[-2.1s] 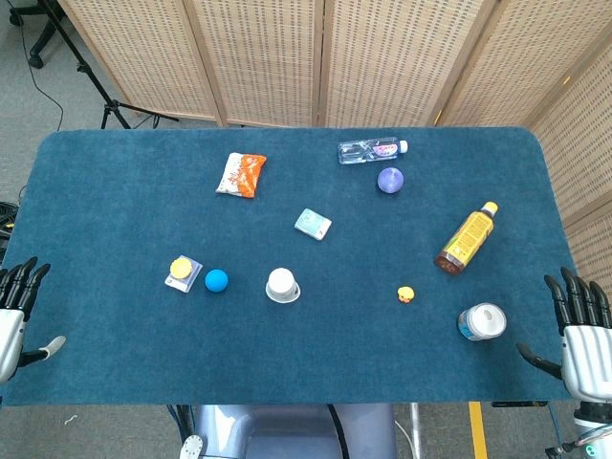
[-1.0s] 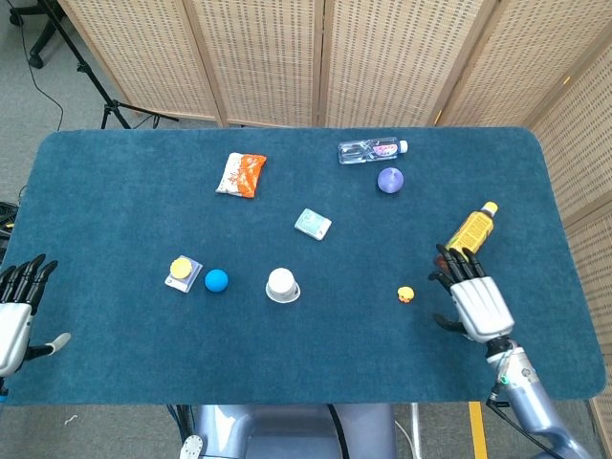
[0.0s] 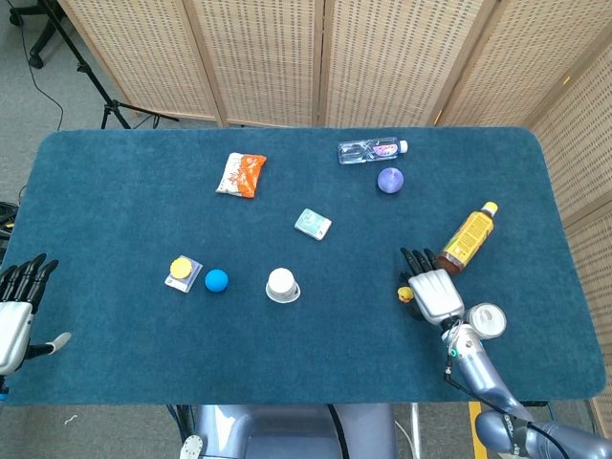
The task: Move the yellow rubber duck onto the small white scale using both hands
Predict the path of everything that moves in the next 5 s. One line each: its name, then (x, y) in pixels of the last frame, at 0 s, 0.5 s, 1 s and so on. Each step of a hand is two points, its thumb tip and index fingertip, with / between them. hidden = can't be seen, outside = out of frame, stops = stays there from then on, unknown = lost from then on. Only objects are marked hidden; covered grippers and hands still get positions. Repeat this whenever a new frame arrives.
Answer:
yellow rubber duck: (405, 295) (405, 295) (400, 296) (379, 304) hidden hidden hidden hidden hidden (265, 351) (265, 351)
left robot hand: (70, 334)/(57, 260) (71, 333)/(59, 260) (72, 333)/(59, 260) (71, 335)/(58, 261) (72, 335)/(60, 261) (74, 336)/(65, 262) (73, 336)/(64, 262) (73, 335)/(63, 261) (74, 335)/(65, 261) (99, 344)/(105, 271) (152, 362)/(184, 299)
right robot hand: (407, 304)/(401, 282) (407, 303)/(402, 285) (402, 304)/(396, 287) (366, 319)/(358, 301) (290, 355)/(279, 343) (260, 362)/(246, 358) (263, 360)/(247, 352) (267, 359)/(245, 347) (292, 331)/(265, 308) (416, 275)/(405, 223) (504, 297)/(518, 227)

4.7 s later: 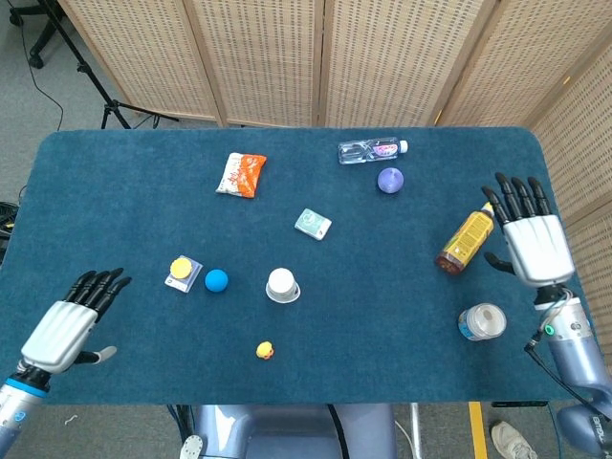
yellow rubber duck: (265, 351) (265, 351) (265, 351) (265, 351) (265, 351) (262, 351) (256, 346) (215, 293) (189, 266) (181, 265) (179, 266)
left robot hand: (116, 349)/(130, 278) (177, 370)/(220, 313) (219, 381)/(265, 331) (244, 366)/(273, 336) (252, 363)/(274, 339) (255, 359)/(271, 343) (251, 353)/(265, 339) (211, 302)/(222, 285) (186, 275)/(195, 258) (178, 274)/(187, 258) (175, 275)/(184, 259)
right robot hand: (485, 254)/(483, 187) (516, 325)/(541, 253) (512, 336)/(544, 268) (513, 338)/(542, 268) (511, 338)/(540, 267) stops

